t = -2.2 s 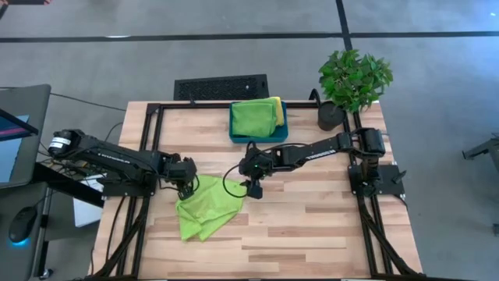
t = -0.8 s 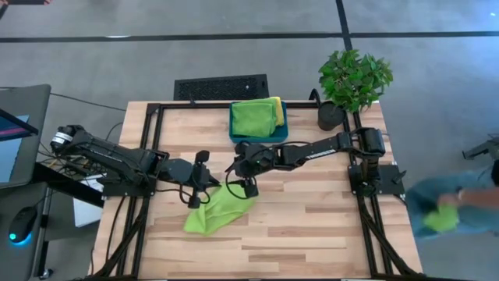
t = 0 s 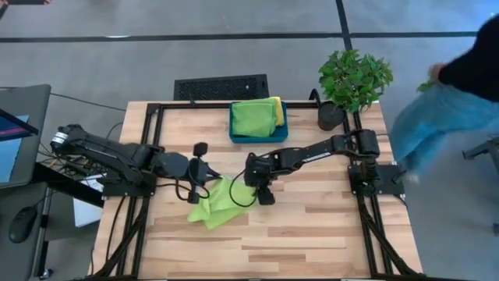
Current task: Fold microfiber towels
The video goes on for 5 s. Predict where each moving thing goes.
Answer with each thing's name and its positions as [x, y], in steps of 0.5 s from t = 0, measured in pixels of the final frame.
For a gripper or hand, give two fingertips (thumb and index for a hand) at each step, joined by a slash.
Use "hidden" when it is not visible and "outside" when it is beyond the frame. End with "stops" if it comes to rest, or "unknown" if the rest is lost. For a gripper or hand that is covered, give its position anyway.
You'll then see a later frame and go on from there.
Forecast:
light green microfiber towel: [224, 200] [225, 198] [225, 196] [235, 167] [244, 166] [244, 179] [242, 195] [241, 191] [239, 187] stops
passer-by's left hand: [430, 71]/[430, 78] [402, 44]/[403, 52] outside outside outside outside outside outside outside outside outside
robot's left gripper: [223, 177]/[223, 177] [217, 175]/[217, 175] [213, 174]/[213, 174] [211, 147]/[211, 147] [216, 164]/[216, 164] [209, 208]/[209, 208] [209, 223]/[209, 223] [209, 197]/[209, 197] [210, 182]/[210, 182] [209, 177]/[210, 179] [211, 190]/[212, 197]
robot's right gripper: [252, 196]/[250, 186] [256, 196]/[255, 189] [257, 185]/[256, 184] [265, 153]/[265, 153] [280, 166]/[280, 166] [282, 203]/[282, 203] [282, 212]/[282, 211] [276, 186]/[276, 186] [273, 172]/[273, 172] [273, 166]/[273, 162] [268, 168]/[270, 158]

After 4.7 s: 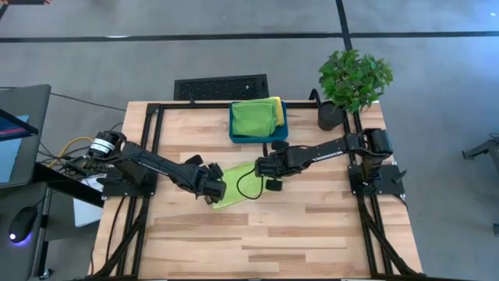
light green microfiber towel: [239, 184] [239, 183] [239, 183] [240, 182] [250, 178] [262, 175] [271, 171] [275, 170] stops
robot's left gripper: [208, 175]/[211, 180] [217, 205]/[217, 212] [218, 202]/[219, 209] [215, 203]/[215, 207] [225, 191]/[225, 191] [255, 176]/[255, 176] [273, 169]/[273, 169] [283, 167]/[283, 167] [283, 167]/[283, 168] [280, 162]/[279, 169] [265, 178]/[262, 185]
robot's right gripper: [270, 167]/[271, 160] [268, 174]/[269, 163] [269, 185]/[269, 175] [271, 185]/[271, 175] [277, 183]/[277, 173] [284, 177]/[285, 167] [290, 175]/[290, 165] [293, 176]/[294, 167] [293, 177]/[294, 168] [293, 177]/[294, 168] [293, 181]/[294, 172]

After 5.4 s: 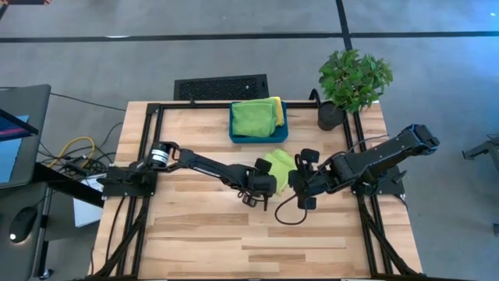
light green microfiber towel: [278, 170] [277, 170] [273, 162] [271, 137] [263, 129] [260, 126] stops
robot's left gripper: [265, 179]/[262, 185] [263, 178]/[262, 179] [260, 158]/[260, 158] [260, 126]/[260, 126] [252, 107]/[252, 107] [251, 105]/[252, 106] [245, 98]/[249, 103] [238, 93]/[242, 100] [221, 121]/[225, 129] [206, 142]/[210, 150] [204, 145]/[208, 153]
robot's right gripper: [294, 183]/[294, 174] [294, 183]/[295, 174] [295, 180]/[296, 171] [295, 180]/[296, 171] [295, 180]/[296, 171] [295, 179]/[295, 170] [294, 175]/[295, 166] [290, 155]/[292, 147] [275, 134]/[275, 126] [259, 116]/[259, 108] [255, 110]/[256, 102]

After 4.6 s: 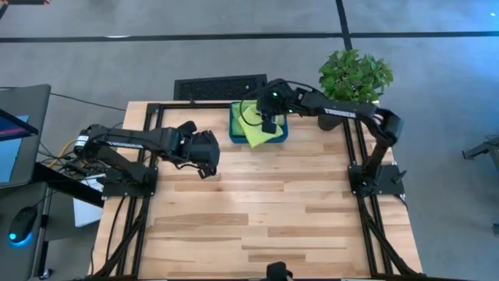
hand on the right: outside [282, 279]/[286, 269] [284, 274]/[289, 267] [288, 268]/[294, 262] [293, 263]/[299, 257] [297, 264]/[303, 258] outside outside outside outside outside
robot's left gripper: [206, 144]/[210, 152] [204, 145]/[208, 153] [204, 145]/[208, 153] [204, 145]/[208, 153] [204, 145]/[208, 153] [204, 145]/[208, 154] [197, 137]/[200, 145] [191, 142]/[191, 142] [186, 141]/[186, 141] stops
robot's right gripper: [257, 115]/[258, 107] [255, 110]/[257, 103] [259, 109]/[260, 103] [264, 98]/[264, 97] [269, 93]/[269, 92] [268, 95]/[270, 90] [274, 96]/[277, 91] [279, 114]/[280, 113] [276, 122]/[276, 122] [264, 125]/[264, 125] [273, 131]/[273, 131]

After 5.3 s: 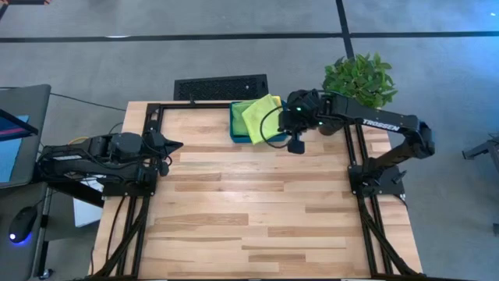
robot's left gripper: [184, 144]/[184, 144] [183, 145]/[183, 145] [183, 146]/[183, 146] [185, 150]/[185, 150] [188, 153]/[188, 153] [195, 160]/[195, 160] stops
robot's right gripper: [279, 131]/[279, 131] [283, 154]/[282, 154] [293, 161]/[293, 161] [300, 158]/[300, 158] [304, 161]/[304, 160] [304, 162]/[304, 162] [305, 167]/[305, 167] stops

